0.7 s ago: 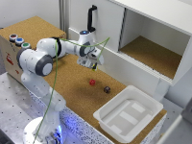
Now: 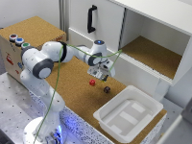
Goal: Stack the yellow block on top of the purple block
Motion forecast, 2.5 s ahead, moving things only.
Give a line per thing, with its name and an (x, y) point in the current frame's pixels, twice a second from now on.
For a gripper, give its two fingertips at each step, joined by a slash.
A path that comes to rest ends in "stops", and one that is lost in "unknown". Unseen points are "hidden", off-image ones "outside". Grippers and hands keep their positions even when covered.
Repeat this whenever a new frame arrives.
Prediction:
yellow block: (103, 79) (106, 83) (109, 86) stops
gripper: (105, 77)/(102, 76) (110, 83)/(107, 82) (111, 85)/(108, 83) (111, 85)/(107, 83) (113, 85)/(105, 82) (110, 76)/(101, 72)

